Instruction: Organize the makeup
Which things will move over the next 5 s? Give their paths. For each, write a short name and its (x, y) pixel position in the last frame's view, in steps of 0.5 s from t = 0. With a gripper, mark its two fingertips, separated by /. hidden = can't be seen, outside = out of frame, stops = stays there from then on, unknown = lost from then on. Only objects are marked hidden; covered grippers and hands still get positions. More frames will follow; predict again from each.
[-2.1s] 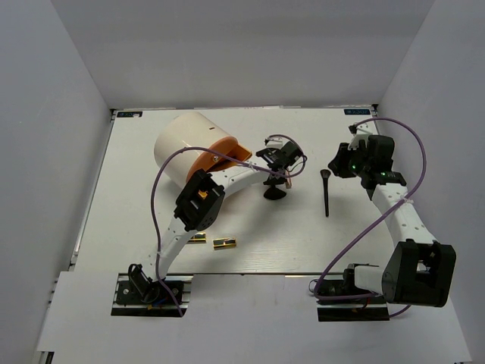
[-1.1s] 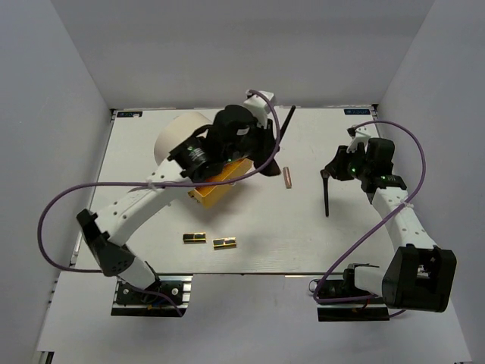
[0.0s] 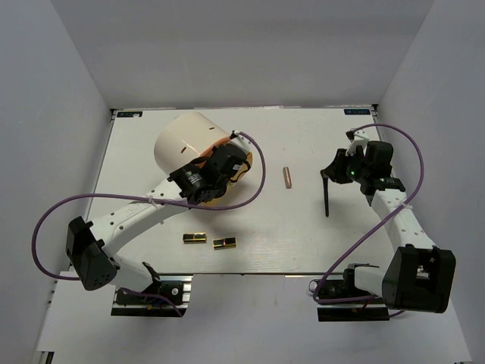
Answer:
slim black makeup brush: (326, 193) (326, 193) (326, 193) (326, 193) (326, 193) (325, 192) (315, 185) (273, 162) (240, 152) (226, 169) (222, 172)
robot's left gripper: (214, 165)/(217, 167) (215, 169)/(218, 171) (208, 166)/(220, 177) (212, 147)/(225, 154) (176, 163)/(199, 163) (168, 184)/(190, 180) (167, 193)/(188, 188) (167, 194)/(187, 188) (164, 194)/(184, 189) (163, 196)/(183, 190) (161, 196)/(181, 191)
robot's right gripper: (325, 171)/(328, 170) (325, 170)/(328, 170) (325, 170)/(328, 170) (325, 172)/(329, 171) (323, 193)/(330, 192) (323, 197)/(331, 196) (319, 193)/(320, 192) (277, 147)/(277, 144) (240, 150)/(239, 148) (224, 169)/(222, 167) (226, 170)/(222, 164)

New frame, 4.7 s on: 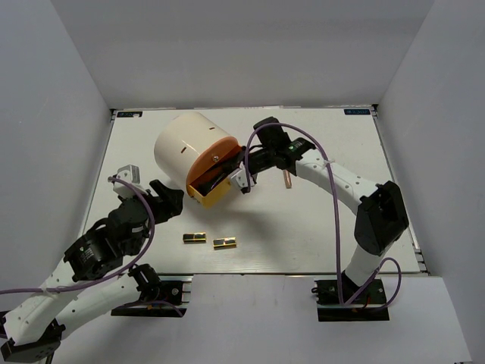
yellow drawer: (221, 177) (221, 177) (221, 177) (220, 176) (215, 172) stops
robot's right gripper: (224, 171)/(223, 169) (225, 168)/(221, 161) (229, 171)/(229, 171) (237, 179)/(237, 179) (228, 165)/(228, 165) (227, 163)/(227, 163) (226, 169)/(226, 169) (221, 175)/(221, 175) (209, 182)/(209, 182) (205, 175)/(205, 175) (226, 194)/(227, 183)

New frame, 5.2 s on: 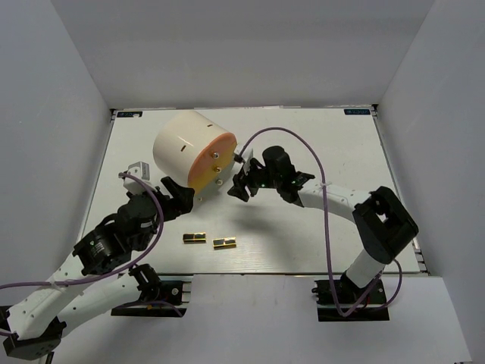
robot's left gripper: (170, 195)/(192, 189) (171, 193)/(194, 187) (171, 194)/(194, 188) (171, 194)/(195, 187) (172, 193)/(196, 187) (175, 190)/(199, 184) (180, 192)/(204, 185) (180, 208)/(189, 203) (166, 240)/(184, 223) (169, 248)/(187, 229) (176, 251)/(193, 232)
robot's right gripper: (227, 192)/(234, 180) (221, 191)/(229, 188) (218, 184)/(226, 186) (216, 182)/(221, 183) (218, 182)/(221, 183) (231, 190)/(234, 190) (233, 189)/(241, 189) (271, 170)/(271, 170) (288, 171)/(298, 167) (287, 174)/(295, 171) (285, 176)/(288, 175)

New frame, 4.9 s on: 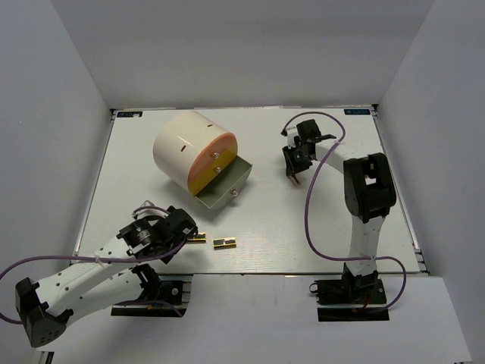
rose-gold tube: (292, 176) (270, 164) (248, 168) (230, 177) (215, 191) (225, 181) (216, 191) (220, 186) (220, 186) (224, 182) (216, 191)
robot's left gripper: (175, 249)/(192, 230) (177, 251)/(194, 232) (178, 251)/(194, 231) (179, 251)/(195, 232) (186, 246)/(204, 230) (189, 243)/(203, 227) (185, 251)/(193, 233) (188, 246)/(194, 228) (193, 245)/(198, 230) (198, 244)/(201, 237) (188, 230)/(193, 225)
robot's right gripper: (288, 175)/(291, 173) (261, 159)/(262, 156) (236, 167)/(234, 162) (233, 174)/(230, 170) (235, 180)/(232, 175) (257, 192)/(256, 189) (266, 195)/(266, 193) (269, 198)/(269, 196) (270, 200)/(270, 197) stops

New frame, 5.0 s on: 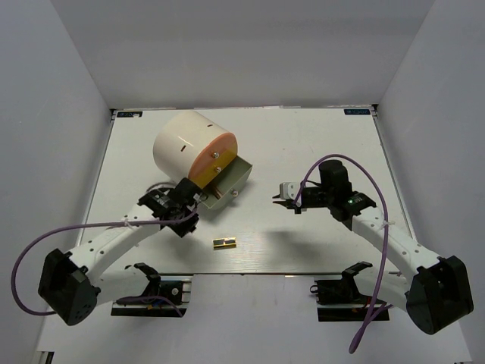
rose-gold tube: (216, 191) (224, 182) (219, 188) (222, 185) (224, 183) (224, 184) (224, 184) (224, 184) (224, 184) (224, 184) hidden
black and gold lipstick: hidden hidden hidden (227, 184) (223, 190) stops
black and gold lipstick: (224, 243) (224, 243) (224, 243) (224, 243) (224, 243) (224, 243) (224, 243) (224, 244) (228, 215) (229, 185) (224, 180)
robot's left gripper: (188, 230)/(193, 225) (200, 203)/(206, 203) (212, 186)/(218, 189) (205, 179)/(217, 184) (214, 175)/(214, 175) (174, 190)/(187, 189) (169, 204)/(181, 201) stops
robot's right gripper: (272, 201)/(272, 198) (273, 202)/(273, 199) (275, 201)/(275, 198) (276, 204)/(276, 195) (269, 205)/(269, 205) (247, 252)/(237, 236) (231, 248)/(225, 233) (229, 246)/(227, 240) (230, 227)/(229, 221) (233, 185)/(232, 179) (229, 181)/(225, 171)

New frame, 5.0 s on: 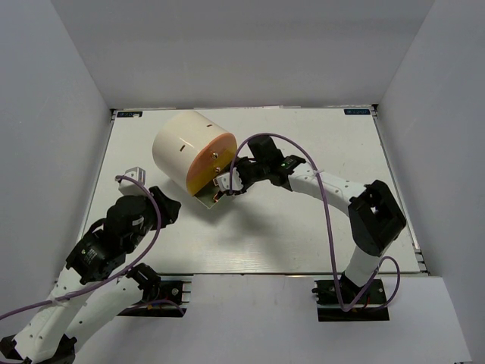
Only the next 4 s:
grey-green drawer: (224, 183) (224, 183) (224, 183) (222, 182) (217, 180) (215, 179) stops
robot's left gripper: (167, 205)/(179, 202) (169, 204)/(181, 201) (172, 203)/(184, 200) (172, 203)/(185, 200) (173, 202)/(185, 200) (172, 202)/(185, 200) (172, 202)/(185, 199) (171, 199)/(193, 195) (178, 193)/(202, 190)
robot's right gripper: (229, 181)/(225, 171) (229, 177)/(229, 177) (246, 198)/(246, 198) (240, 188)/(240, 188) (229, 177)/(229, 177) (225, 174)/(225, 174) (225, 174)/(225, 174) (250, 184)/(254, 161) (258, 173)/(273, 155)

